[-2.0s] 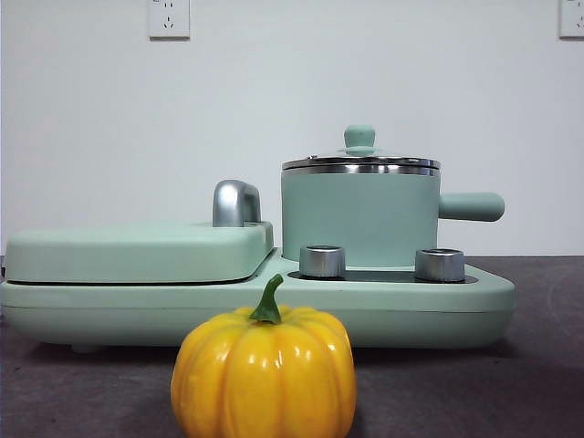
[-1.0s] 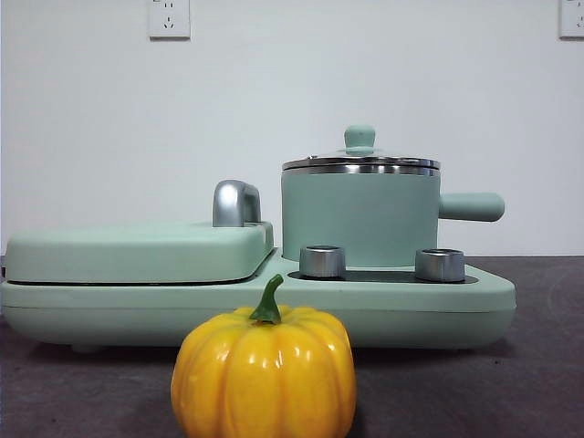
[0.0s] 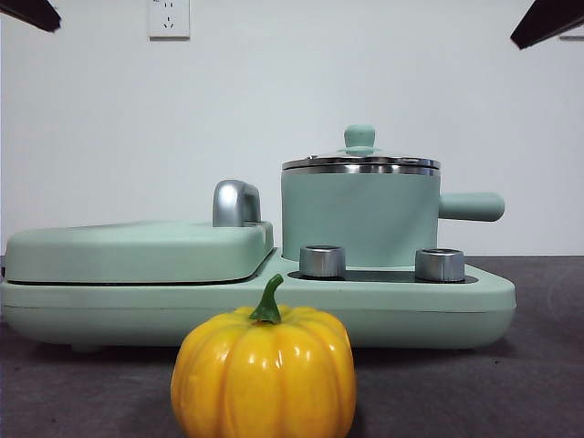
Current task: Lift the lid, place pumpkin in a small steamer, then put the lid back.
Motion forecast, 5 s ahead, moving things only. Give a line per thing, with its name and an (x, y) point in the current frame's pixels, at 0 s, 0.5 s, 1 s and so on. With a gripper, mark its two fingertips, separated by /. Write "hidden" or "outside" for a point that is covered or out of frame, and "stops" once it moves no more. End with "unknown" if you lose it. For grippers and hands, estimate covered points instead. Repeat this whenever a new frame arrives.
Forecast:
glass lid with green knob: (360, 153) (360, 153) (360, 153) (360, 153) (360, 153) (360, 153) (360, 153) (360, 152) (352, 138) (311, 72) (213, 49)
left gripper: (53, 30)/(60, 23) (82, 17)/(96, 1) (160, 11)/(183, 1) (265, 55)/(299, 32) (324, 112)/(359, 96) (354, 141)/(386, 131) (361, 145)/(379, 140) (361, 145)/(378, 141) (353, 124)/(370, 119) (314, 49)/(330, 43) (219, 9)/(236, 2)
right gripper: (513, 40)/(520, 47) (507, 58)/(534, 63) (490, 37)/(521, 43) (481, 24)/(515, 33) (481, 24)/(515, 33) (481, 24)/(515, 33) (481, 24)/(515, 33) (481, 24)/(515, 33) (481, 24)/(515, 33) (481, 24)/(514, 34) (474, 32)/(505, 45)

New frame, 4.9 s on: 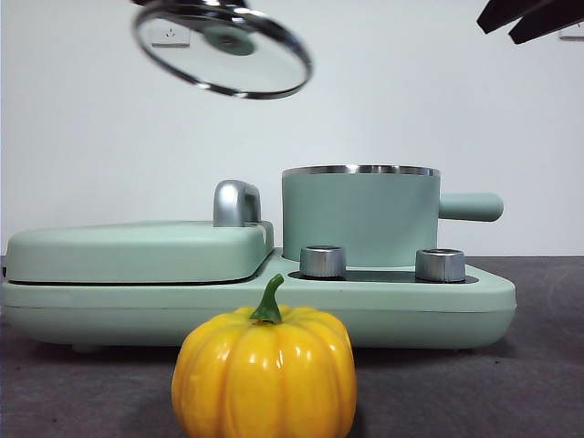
glass lid with green knob: (223, 48) (140, 50) (104, 41) stops
yellow toy pumpkin: (264, 373) (264, 373) (264, 373) (264, 373) (264, 373) (262, 368) (272, 202) (371, 81) (392, 90) (368, 125) hidden
left gripper: (228, 9)/(245, 3) (153, 7)/(171, 0) (115, 0)/(132, 0) stops
right gripper: (481, 28)/(513, 40) (425, 58)/(446, 77) (346, 171)/(375, 164) (266, 309)/(316, 288) (267, 411)/(315, 365) (276, 426)/(306, 375) (281, 217)/(336, 188) (355, 77)/(431, 79) (370, 87)/(438, 94) (346, 144)/(407, 147) (345, 206)/(403, 209)

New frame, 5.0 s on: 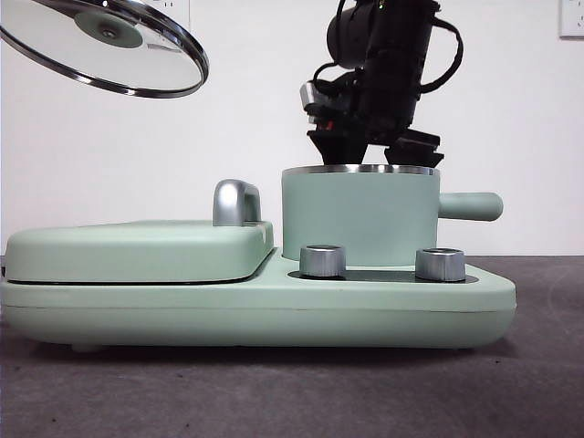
glass lid with green knob: (102, 41) (102, 41) (102, 41) (102, 41) (102, 41) (106, 40) (155, 50) (260, 88) (319, 132) (355, 143) (358, 148)
left gripper: (113, 0)/(130, 0) (113, 0)/(130, 0) (113, 0)/(130, 0) (113, 0)/(130, 0) (113, 0)/(130, 0) (119, 0)/(137, 0) (168, 10)/(186, 4) (264, 58)/(283, 53) (321, 112)/(340, 108) (356, 130)/(372, 126) (360, 141)/(377, 136)
right gripper: (345, 208)/(402, 212) (336, 220)/(398, 221) (332, 194)/(390, 198) (328, 62)/(379, 72) (311, 13)/(366, 31) (387, 12)/(446, 32) outside outside outside outside outside

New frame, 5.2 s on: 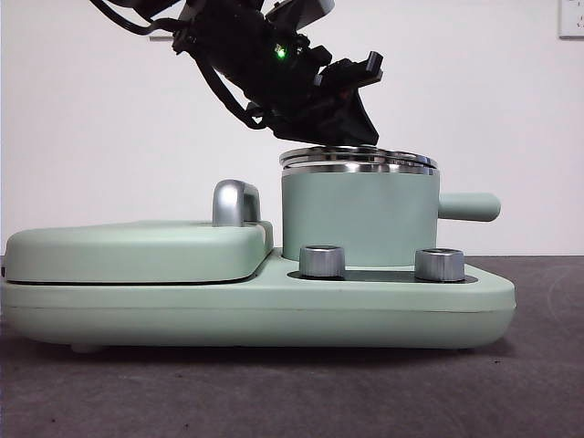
glass lid with green knob: (359, 151) (364, 148) (367, 148) (364, 148) (357, 144) (354, 137) (357, 140) (362, 142) (362, 150) stops
left gripper: (361, 145)/(378, 141) (367, 143)/(383, 138) (369, 143)/(385, 138) (367, 140)/(383, 136) (361, 132)/(377, 128) (357, 124)/(373, 119) (358, 127)/(375, 121) (362, 129)/(379, 124) (362, 139)/(379, 135) (358, 146)/(379, 141) (341, 135)/(378, 127)

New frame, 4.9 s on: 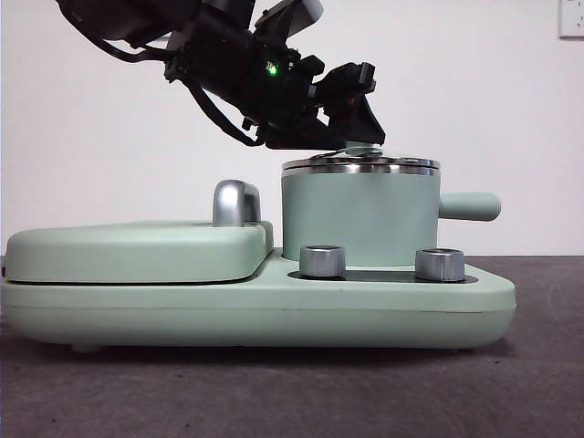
left gripper: (348, 146)/(384, 141) (290, 91)/(330, 73) (177, 52)/(219, 23) (56, 38)/(95, 9) (6, 23)/(9, 16) outside outside outside outside outside outside
right gripper: outside outside outside (451, 52)/(509, 72) (455, 55)/(500, 71) (466, 51)/(474, 57) (463, 48)/(472, 54) (462, 47)/(471, 53) (463, 47)/(472, 53) outside outside

